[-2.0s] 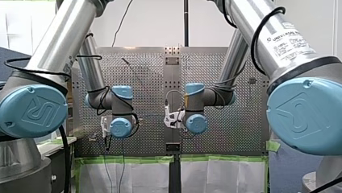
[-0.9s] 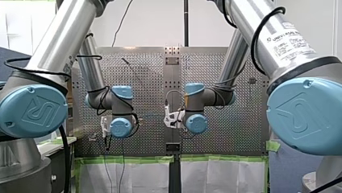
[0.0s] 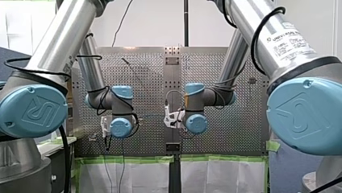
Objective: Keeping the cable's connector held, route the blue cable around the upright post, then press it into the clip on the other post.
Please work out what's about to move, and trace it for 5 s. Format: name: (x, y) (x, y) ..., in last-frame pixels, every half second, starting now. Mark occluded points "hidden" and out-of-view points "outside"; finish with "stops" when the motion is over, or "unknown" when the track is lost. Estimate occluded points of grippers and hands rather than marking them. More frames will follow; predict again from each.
blue cable: (123, 145) (123, 145) (123, 145) (123, 145) (122, 147) (121, 149) (121, 151) (120, 153) (120, 151) (119, 142) (121, 132)
robot's left gripper: (134, 118) (134, 118) (134, 118) (134, 118) (134, 118) (133, 124) (133, 126) (133, 126) (135, 124) (132, 116) (132, 98)
robot's right gripper: (183, 114) (183, 114) (183, 114) (183, 114) (183, 114) (183, 114) (184, 114) (186, 123) (187, 122) (182, 104) (182, 83)

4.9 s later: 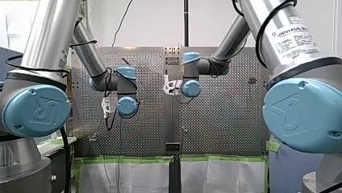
blue cable: (120, 133) (122, 125) (118, 117) (108, 107) (102, 96) (99, 94) (98, 100) (100, 105) (102, 109) (105, 112) (110, 115)
robot's left gripper: (132, 102) (129, 84) (124, 64) (117, 45) (110, 28) (107, 37) (109, 47) (112, 58) (112, 63) (114, 71) (115, 73)
robot's right gripper: (182, 85) (181, 72) (178, 61) (177, 54) (171, 42) (170, 39) (165, 45) (165, 61) (166, 67) (168, 73) (169, 90)

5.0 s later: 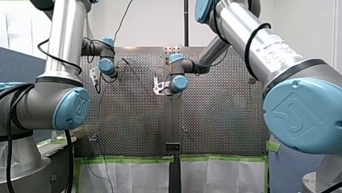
blue cable: (110, 115) (118, 117) (119, 118) (117, 118) (120, 118) (123, 118) (125, 118) (126, 118) (126, 118) stops
robot's right gripper: (169, 90) (170, 109) (171, 125) (173, 132) (176, 140) (181, 145) (190, 148) (196, 152) (198, 151) (198, 144) (201, 139)

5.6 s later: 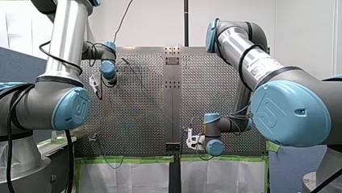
robot's left gripper: (114, 80) (116, 79) (113, 79) (112, 80) (113, 76) (114, 73) (117, 71) (117, 68) (114, 61) (109, 46) (109, 45)

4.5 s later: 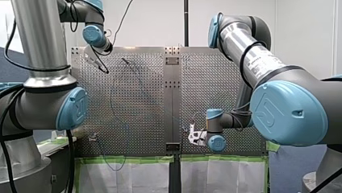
robot's left gripper: (109, 46) (109, 45) (115, 47) (118, 42) (115, 46) (120, 50) (118, 49) (119, 49) (119, 49) (128, 49) (139, 53)
robot's right gripper: (205, 134) (205, 134) (205, 135) (205, 134) (205, 134) (205, 133) (205, 133) (205, 133) (206, 134) (207, 138) (208, 141)

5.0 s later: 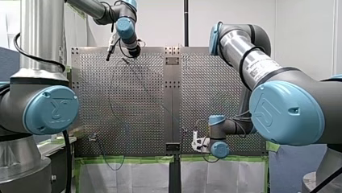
robot's left gripper: (139, 53) (145, 52) (143, 61) (137, 64) (136, 68) (137, 70) (139, 73) (139, 79) (140, 90) (142, 100) (148, 105)

